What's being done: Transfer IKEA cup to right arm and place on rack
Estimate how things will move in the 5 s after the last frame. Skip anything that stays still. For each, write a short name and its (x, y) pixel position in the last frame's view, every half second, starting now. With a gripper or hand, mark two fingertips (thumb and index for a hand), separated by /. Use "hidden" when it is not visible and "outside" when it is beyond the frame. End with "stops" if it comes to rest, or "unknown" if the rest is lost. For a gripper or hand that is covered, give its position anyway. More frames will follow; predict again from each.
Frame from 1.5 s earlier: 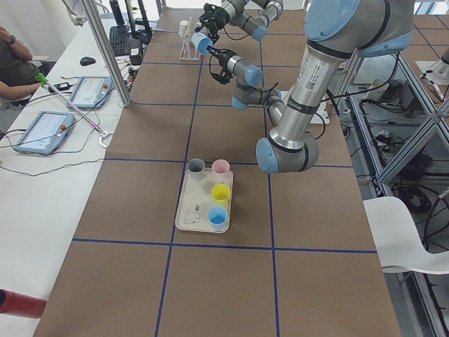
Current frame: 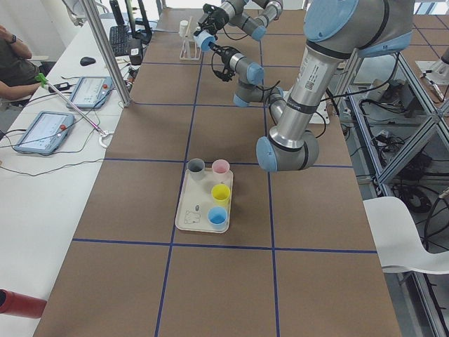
light blue cup: (204, 41) (198, 36) (192, 31) (192, 18) (194, 4) (195, 8) (197, 12) (197, 15) (198, 16) (198, 17) (198, 21)
robot's left gripper: (212, 45)/(211, 44) (217, 46)/(206, 39) (214, 49)/(206, 35) (206, 58)/(202, 40) (198, 73)/(197, 54) (197, 78)/(197, 58) stops
robot's right gripper: (195, 38)/(200, 48) (190, 32)/(194, 42) (183, 28)/(186, 34) (182, 14)/(185, 13) (189, 3)/outside (190, 6)/(192, 2) (192, 14)/(193, 9) (193, 17)/(194, 11) (193, 17)/(194, 11) (193, 19)/(194, 13) (193, 20)/(194, 14)

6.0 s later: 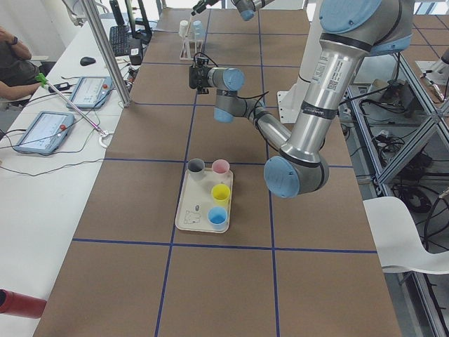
grey cup: (196, 169) (196, 169) (196, 169) (196, 169) (196, 169) (196, 169) (196, 169) (196, 169) (196, 169) (196, 169) (185, 151)
robot's left gripper: (195, 86)/(195, 66) (200, 117)/(203, 97) (206, 148)/(211, 129) (204, 164)/(208, 146) (195, 176)/(201, 159) (194, 180)/(201, 164) (193, 181)/(200, 166) (193, 181)/(198, 167) (192, 180)/(197, 168) (192, 178)/(195, 172) (189, 174)/(189, 174)
robot's right gripper: (192, 16)/(194, 10) (195, 15)/(197, 12) (199, 25)/(200, 26) (201, 31)/(202, 31) (202, 33)/(203, 34) stops

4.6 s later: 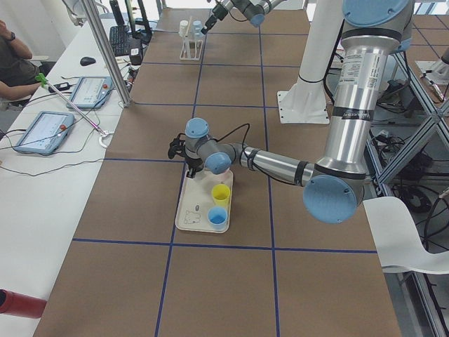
grey cup: (196, 169) (183, 149) (170, 129) (158, 109) (167, 88) (176, 67) (185, 48) (188, 42) (192, 41) (196, 39) (200, 38)
robot's left gripper: (192, 178)/(194, 172) (187, 174)/(187, 174) (167, 159)/(167, 158) (160, 113)/(160, 113) (175, 83)/(175, 83) (187, 66)/(186, 65) (191, 55)/(191, 54) (194, 48)/(194, 48) (198, 46)/(198, 45) (203, 45)/(202, 45) (206, 44)/(206, 43)

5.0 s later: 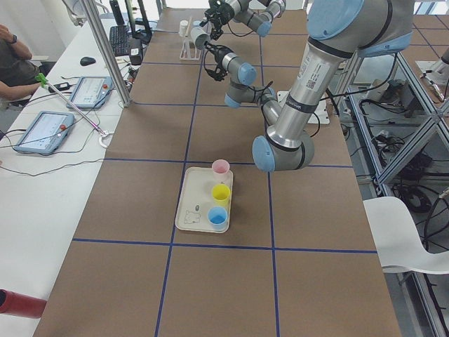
grey cup: (200, 38) (202, 37) (204, 37) (205, 36) (202, 34) (199, 32) (194, 28) (188, 23) (189, 20) (191, 18) (194, 19)
person's hand: (1, 31)/(0, 26) (1, 31)/(0, 26) (1, 31)/(0, 26) (1, 31)/(0, 26) (1, 31)/(0, 26) (6, 37)/(5, 34) (24, 58)/(21, 59) (41, 80)/(38, 84) stops
robot's left gripper: (206, 44)/(206, 43) (208, 43)/(208, 43) (211, 42)/(211, 42) (212, 41)/(212, 41) (215, 42)/(210, 39) (219, 46)/(207, 37) (212, 55)/(208, 39) (193, 63)/(193, 44) (164, 76)/(168, 57) (141, 117)/(151, 100) (147, 157)/(159, 140)
robot's right gripper: (201, 28)/(206, 43) (201, 29)/(206, 43) (201, 29)/(206, 43) (201, 30)/(205, 43) (198, 33)/(202, 43) (188, 25)/(192, 35) (184, 25)/(188, 29) (184, 23)/(187, 23) (183, 19)/(186, 17) (188, 18)/(189, 13) (192, 17)/(193, 11)

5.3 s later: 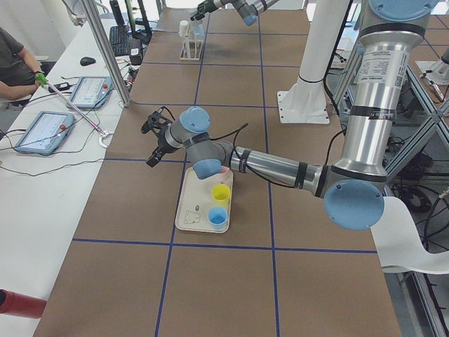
grey cup: (195, 20) (195, 20) (195, 21) (196, 22) (196, 23) (195, 25) (195, 27) (195, 29) stops
robot's left gripper: (149, 162)/(161, 145) (150, 164)/(162, 147) (150, 164)/(162, 147) (150, 164)/(162, 147) (150, 164)/(162, 147) (150, 164)/(162, 147) (150, 164)/(162, 147) (151, 164)/(163, 148) (159, 185)/(173, 168) (187, 229)/(201, 211) (203, 244)/(215, 225)
robot's right gripper: (192, 20)/(193, 14) (191, 21)/(193, 15) (192, 23)/(193, 17) (193, 25)/(194, 20) (193, 27)/(194, 21) (193, 28)/(194, 22) (194, 29)/(195, 21) (195, 27)/(195, 19) (199, 23)/(199, 16) (202, 24)/(201, 19) (203, 24)/(202, 21)

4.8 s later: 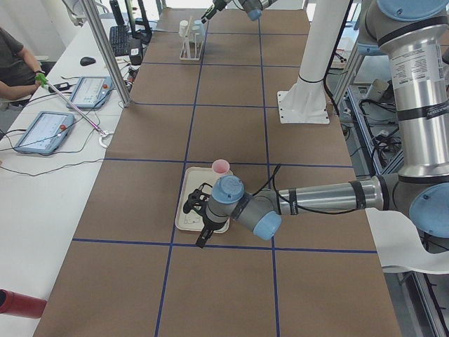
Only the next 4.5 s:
bright blue cup: hidden hidden (217, 218) (217, 218) (217, 218) (217, 218) (217, 218) (210, 216) (202, 215) (193, 213)
robot's left gripper: (201, 243)/(213, 224) (207, 241)/(217, 221) (209, 236)/(218, 217) (210, 234)/(219, 214) (213, 234)/(222, 215) (214, 234)/(222, 218) (215, 231)/(219, 222) (215, 230)/(218, 225) (216, 225)/(216, 224) (195, 221)/(195, 220)

